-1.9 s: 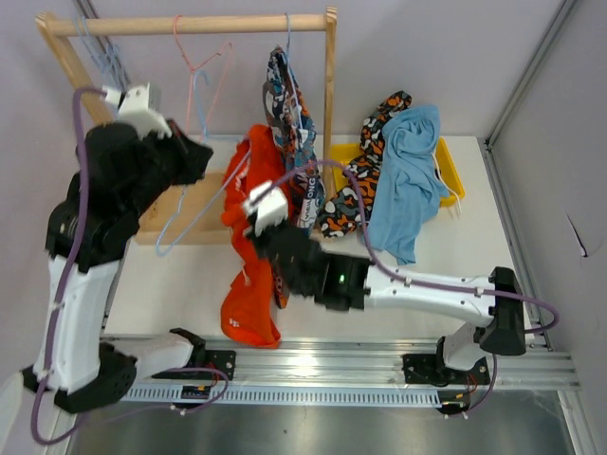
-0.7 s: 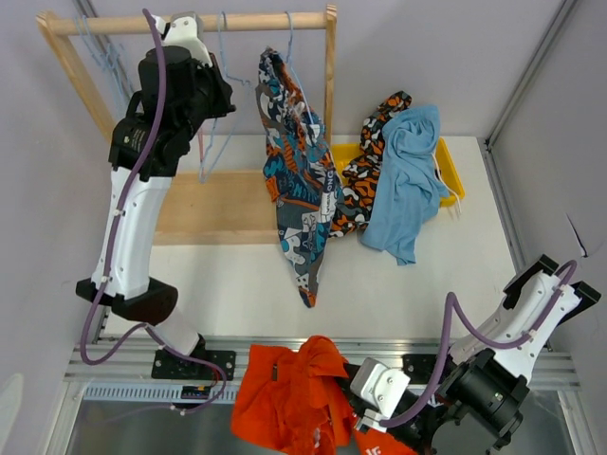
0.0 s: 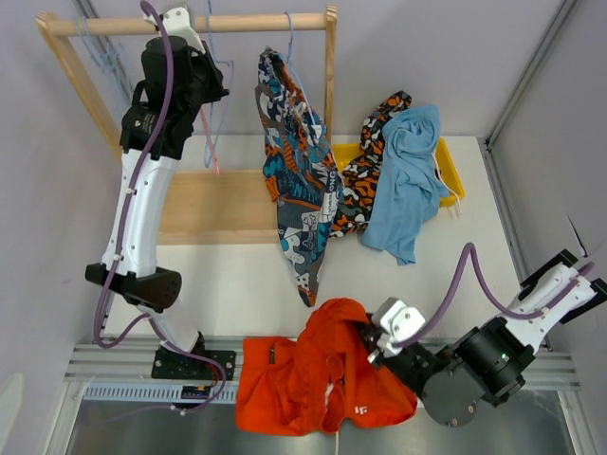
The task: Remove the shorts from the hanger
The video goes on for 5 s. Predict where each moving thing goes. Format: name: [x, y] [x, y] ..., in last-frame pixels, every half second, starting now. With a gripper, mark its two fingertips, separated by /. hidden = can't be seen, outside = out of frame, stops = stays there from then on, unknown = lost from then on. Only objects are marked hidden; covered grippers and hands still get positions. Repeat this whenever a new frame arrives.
orange shorts: [321, 374] [377, 246] [440, 153] [409, 172] [401, 174] stops
teal and orange patterned shorts: [299, 175] [301, 175] [303, 175] [303, 175] [303, 175] [303, 175] [299, 175] [291, 169] [282, 164] [276, 163] [288, 172]
light blue wire hanger: [215, 92] [228, 93] [220, 97] [230, 97] [231, 97] [234, 97] [228, 97] [219, 97] stops
light blue wire hanger: [299, 93] [299, 93] [299, 93] [299, 93] [299, 93] [299, 93] [294, 93] [287, 89] [272, 85] [260, 85] [262, 94]
robot's left gripper: [220, 75]/[220, 75] [201, 108]/[239, 101] [183, 139]/[222, 132] [191, 166]/[228, 163] [236, 111]/[271, 110] [267, 89]/[301, 86] [300, 99]/[320, 96] [310, 93]/[310, 93] [293, 88]/[293, 88] [281, 92]/[281, 92] [274, 84]/[274, 84]
robot's right gripper: [346, 304]/[346, 304] [430, 161]/[430, 161] [434, 27]/[434, 27] [404, 77]/[426, 79] [397, 162]/[430, 169] [404, 189]/[439, 192] [413, 203]/[449, 205] [375, 213]/[410, 207] [277, 193]/[314, 178] [270, 185]/[270, 185] [283, 258]/[283, 258]

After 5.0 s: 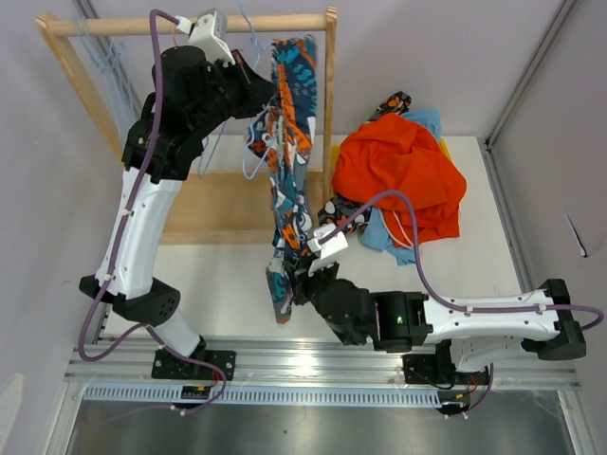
orange shorts: [400, 173] [400, 173] [400, 173] [400, 173] [398, 177] [396, 185] stops
teal and orange patterned shorts: [288, 173] [297, 188] [354, 171] [441, 139] [419, 110] [406, 152] [407, 157] stops
light blue wire hanger: [262, 95] [266, 158] [219, 217] [241, 236] [242, 237] [255, 190] [270, 103] [272, 81] [273, 90] [265, 92] [267, 92]
robot's left gripper: [273, 86]/[273, 86] [278, 157]/[278, 157] [223, 227]/[223, 227] [245, 250]/[245, 250] [247, 250]/[247, 250] [258, 195]/[258, 195] [281, 95]/[281, 95] [276, 78]/[276, 78] [279, 99]/[280, 99] [237, 129]/[273, 125] [172, 237]/[209, 232]
robot's right gripper: [285, 260]/[285, 260] [299, 205]/[299, 205] [401, 123]/[401, 123] [488, 19]/[488, 19] [425, 16]/[425, 16] [407, 153]/[412, 154] [441, 135]/[475, 153] [443, 192]/[475, 204] [429, 205]/[461, 215] [429, 209]/[463, 217] [422, 236]/[453, 234]

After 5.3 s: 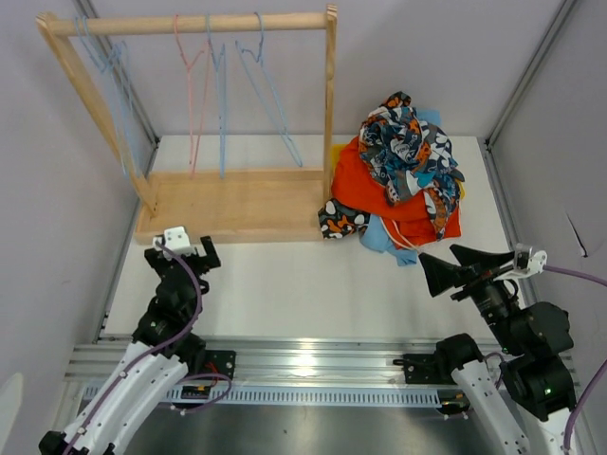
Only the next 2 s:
robot's left gripper: [171, 248]/[206, 240] [183, 240]/[216, 236] [186, 224]/[218, 223] stops
robot's right gripper: [422, 252]/[452, 244] [406, 259]/[434, 246] [398, 256]/[425, 245] [392, 245]/[423, 240] [385, 228]/[417, 221]

